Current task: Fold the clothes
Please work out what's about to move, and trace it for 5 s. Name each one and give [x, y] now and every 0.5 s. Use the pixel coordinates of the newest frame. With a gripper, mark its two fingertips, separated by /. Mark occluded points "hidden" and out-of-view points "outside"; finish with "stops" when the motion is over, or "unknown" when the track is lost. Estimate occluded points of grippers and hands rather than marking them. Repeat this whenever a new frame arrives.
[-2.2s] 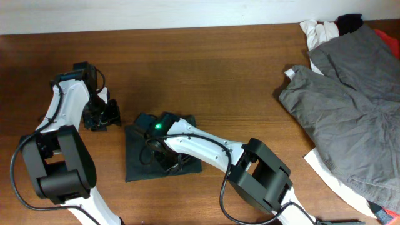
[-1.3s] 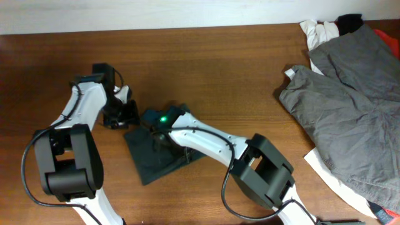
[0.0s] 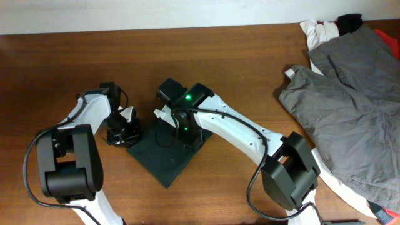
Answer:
folded dark green garment: [170, 143] [170, 143] [172, 141] [174, 139] [174, 139] [172, 141] [169, 145] [169, 146] [169, 146] [154, 143] [99, 119]
robot's left gripper: [135, 145]/[139, 144] [135, 145]/[140, 144] [135, 145]/[140, 144] [133, 142]/[138, 140] [136, 118]/[143, 117] [145, 144]/[151, 144] [143, 157]/[147, 155] [134, 128]/[156, 124] [143, 117]/[161, 117] [145, 123]/[145, 123] [74, 107]/[75, 107]
robot's right gripper: [183, 144]/[191, 131] [192, 142]/[196, 136] [212, 121]/[219, 117] [217, 122]/[228, 116] [222, 108]/[235, 103] [231, 106]/[244, 103] [231, 107]/[245, 104] stops

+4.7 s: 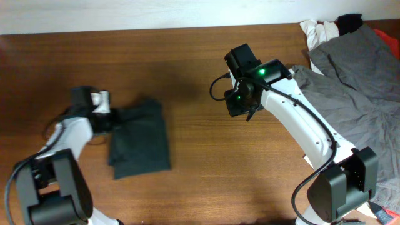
folded dark green garment: [139, 139] [73, 105] [56, 102] [55, 101] [54, 102] [51, 104] [48, 107] stops
robot's left gripper: [113, 120]/[114, 120] [45, 86]/[46, 85] [31, 97]/[59, 84] [79, 91]/[104, 83] [81, 122]/[101, 113] [70, 132]/[92, 121] [109, 107]/[137, 103] [121, 120]/[151, 119] [114, 122]/[146, 121] [97, 138]/[134, 138] [96, 143]/[133, 143]
robot's right gripper: [232, 109]/[245, 106] [233, 110]/[246, 106] [233, 110]/[246, 107] [233, 110]/[246, 107] [233, 111]/[247, 108] [233, 111]/[248, 108] [229, 100]/[258, 96] [262, 103]/[293, 106] [268, 106]/[302, 107] [274, 127]/[310, 126] [268, 130]/[302, 129]

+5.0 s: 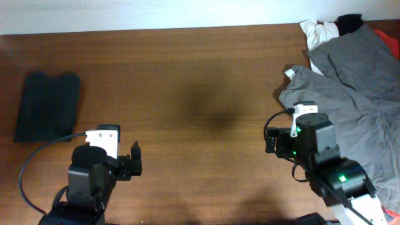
robot's left gripper: [96, 143]/[133, 143] [96, 143]/[133, 143] [96, 143]/[133, 143] [96, 143]/[133, 143] [96, 143]/[133, 143] [96, 143]/[133, 143] [96, 143]/[133, 143] [87, 139]/[123, 133] [93, 147]/[127, 142] [98, 145]/[131, 142] [98, 145]/[131, 142]
robot's right gripper: [268, 130]/[302, 129] [268, 116]/[301, 115] [274, 137]/[306, 134] [282, 131]/[315, 128] [276, 138]/[309, 133] stops

